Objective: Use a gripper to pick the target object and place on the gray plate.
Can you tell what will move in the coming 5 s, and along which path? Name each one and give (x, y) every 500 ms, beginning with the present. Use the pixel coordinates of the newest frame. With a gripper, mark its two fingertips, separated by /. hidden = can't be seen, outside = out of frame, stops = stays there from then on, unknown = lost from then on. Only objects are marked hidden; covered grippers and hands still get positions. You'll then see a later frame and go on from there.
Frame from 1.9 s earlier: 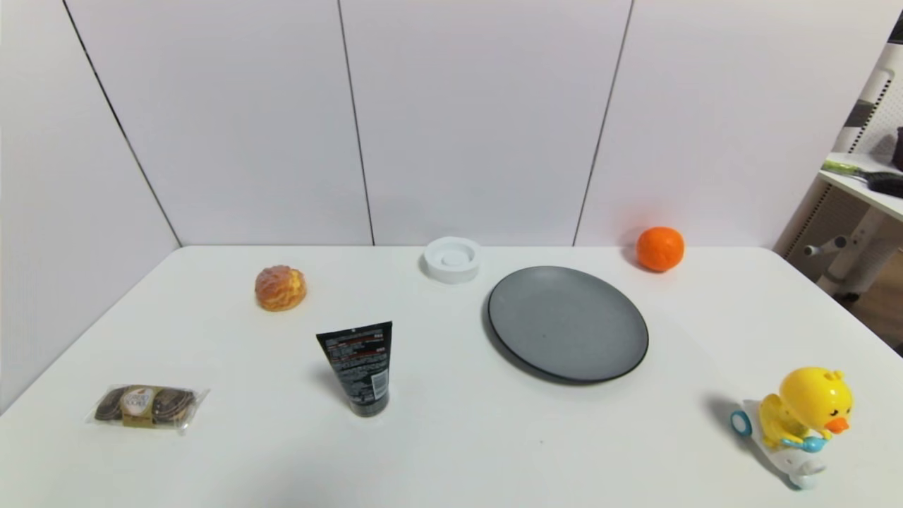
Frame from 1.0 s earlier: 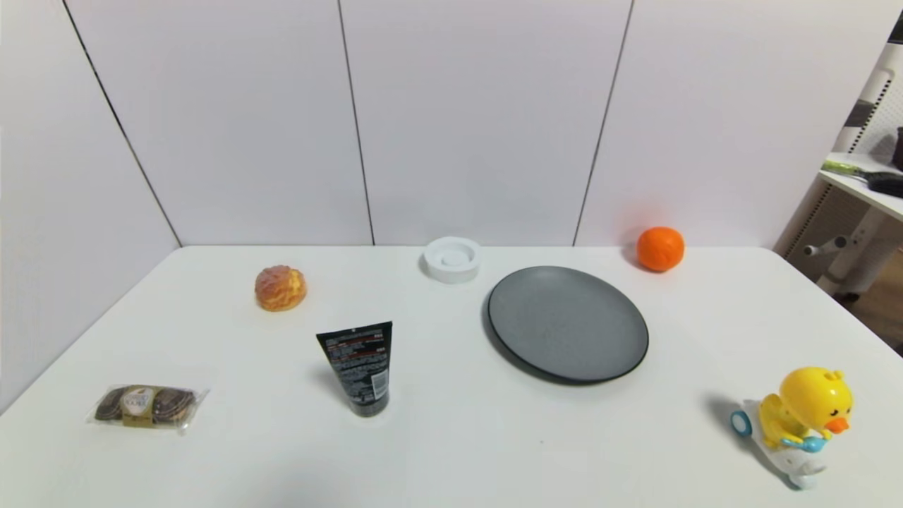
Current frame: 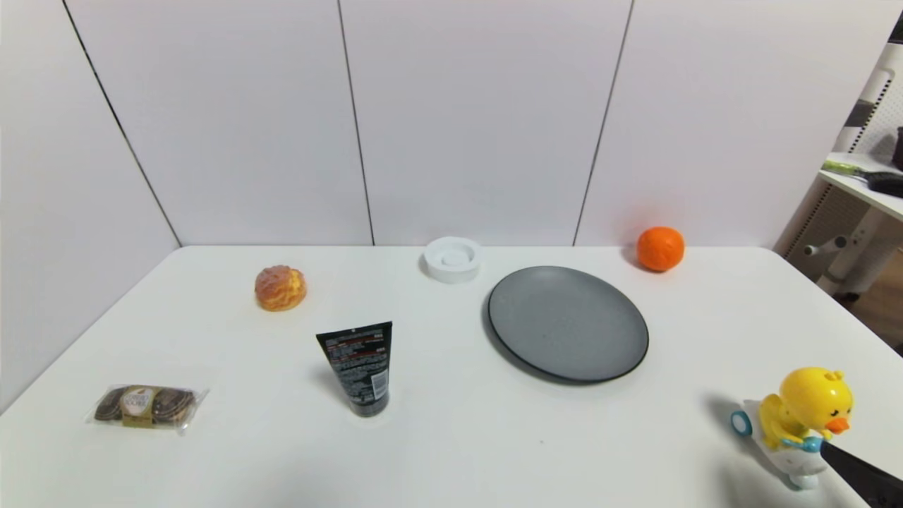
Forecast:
yellow toy duck on scooter: (797, 423) (797, 423) (797, 423) (797, 423) (797, 423) (797, 423) (797, 423) (795, 421) (789, 417) (783, 412) (775, 406)
robot's right gripper: (839, 459)/outside (803, 421)/(896, 418) (779, 430)/(869, 428) (756, 434)/(842, 428) (744, 430)/(828, 421) (738, 432)/(821, 423) (730, 416)/(813, 407) (725, 419)/(807, 409) (719, 415)/(800, 406) (736, 402)/(780, 398) (745, 401)/(774, 398)

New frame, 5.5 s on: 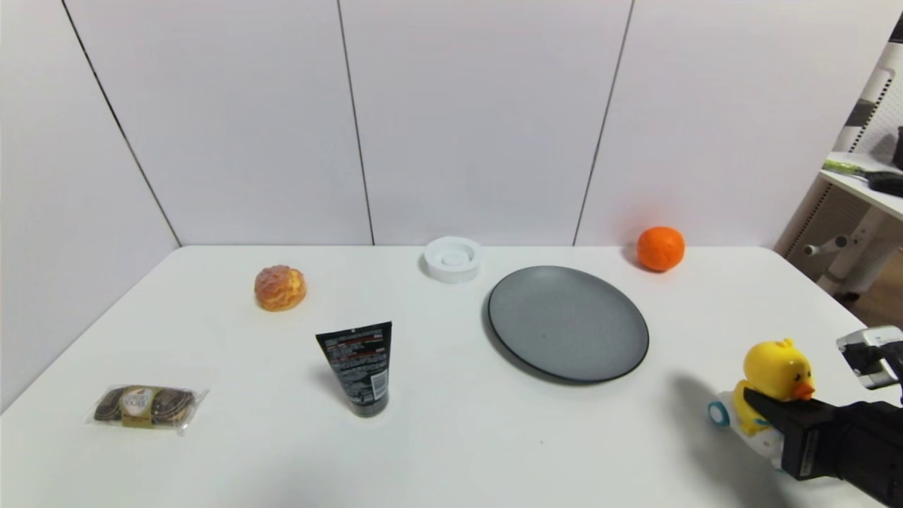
yellow toy duck on scooter: (766, 401) (748, 351) (681, 287) (599, 271) (565, 272) (556, 278) (547, 284) stops
robot's right gripper: (755, 392)/(772, 390) (743, 350)/(761, 347) (663, 275)/(677, 271) (573, 257)/(584, 253) (538, 270)/(548, 266) (537, 281)/(547, 277) (530, 285)/(558, 275) (569, 284)/(613, 269) (691, 350)/(751, 316) (843, 384)/outside outside

